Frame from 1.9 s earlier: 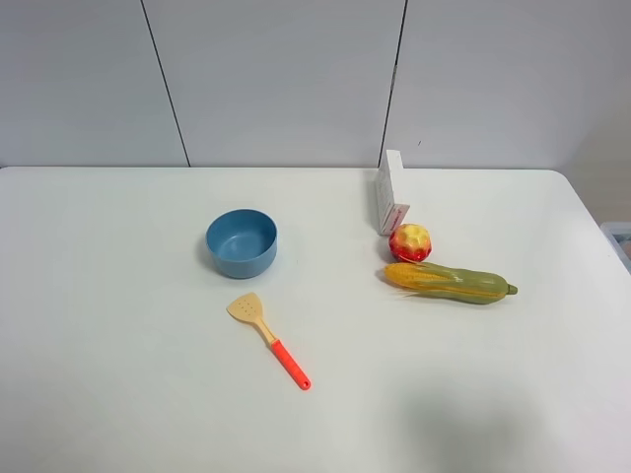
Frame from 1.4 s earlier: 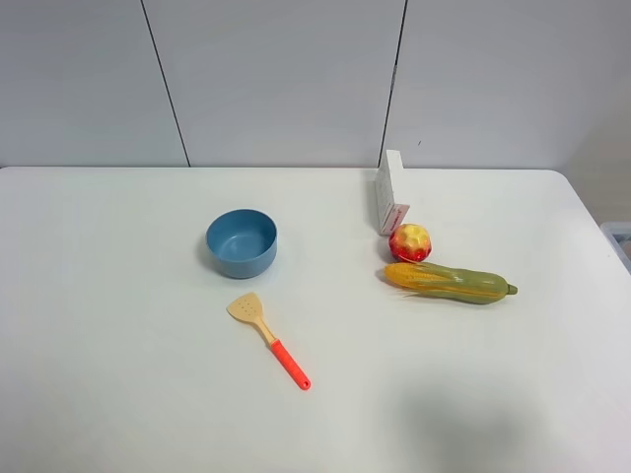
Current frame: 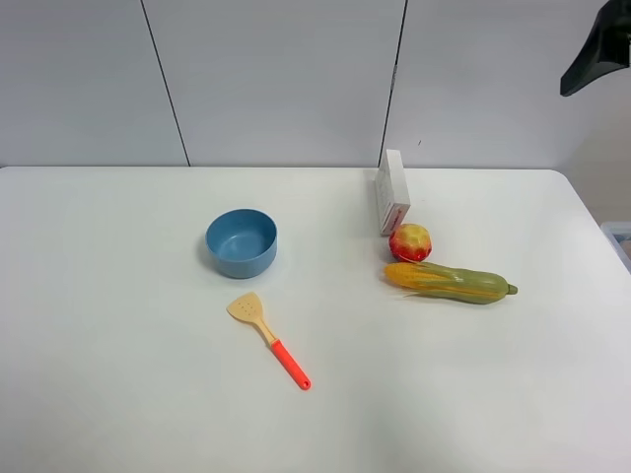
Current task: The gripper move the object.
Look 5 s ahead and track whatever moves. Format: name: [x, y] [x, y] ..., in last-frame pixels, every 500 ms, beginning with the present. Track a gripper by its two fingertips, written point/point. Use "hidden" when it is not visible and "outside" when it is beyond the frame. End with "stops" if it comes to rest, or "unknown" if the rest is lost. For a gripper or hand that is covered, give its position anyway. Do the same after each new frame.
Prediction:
red and yellow dimpled ball: [410, 243] [410, 243] [410, 243] [410, 243] [410, 243] [410, 243] [411, 243] [418, 223] [402, 159] [301, 71] [218, 64]
black robot gripper: [563, 95]/[629, 102] [482, 80]/[571, 86] [413, 144]/[491, 143] [394, 199]/[464, 195] [384, 233]/[448, 227] [381, 251]/[441, 245] [386, 255]/[434, 249] [394, 233]/[439, 227] [374, 170]/[424, 159] [284, 98]/[311, 60] [214, 101]/[208, 48]

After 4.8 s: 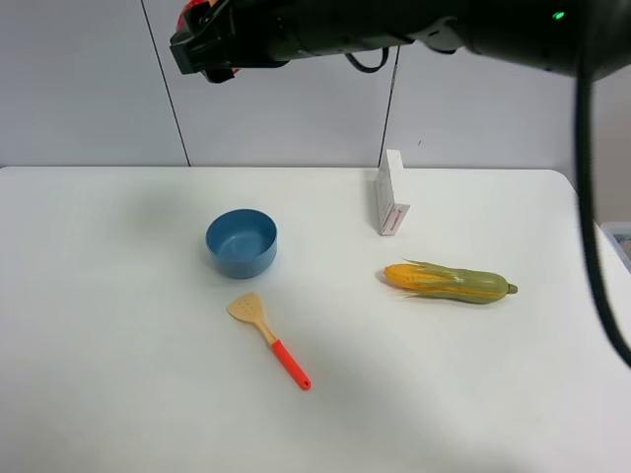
red and yellow dimpled ball: [213, 34] [223, 95] [231, 149] [219, 136] [242, 154] [244, 180] [247, 189] [249, 187] [251, 193] [250, 199] [246, 202]
black robot gripper: [212, 77]/[206, 14] [216, 127]/[211, 85] [217, 173]/[215, 148] [207, 159]/[203, 134] [231, 175]/[226, 147] [234, 201]/[230, 173] [237, 210]/[233, 183] [237, 208]/[232, 181] [232, 210]/[227, 182] [231, 211]/[225, 182] [213, 166]/[206, 129]

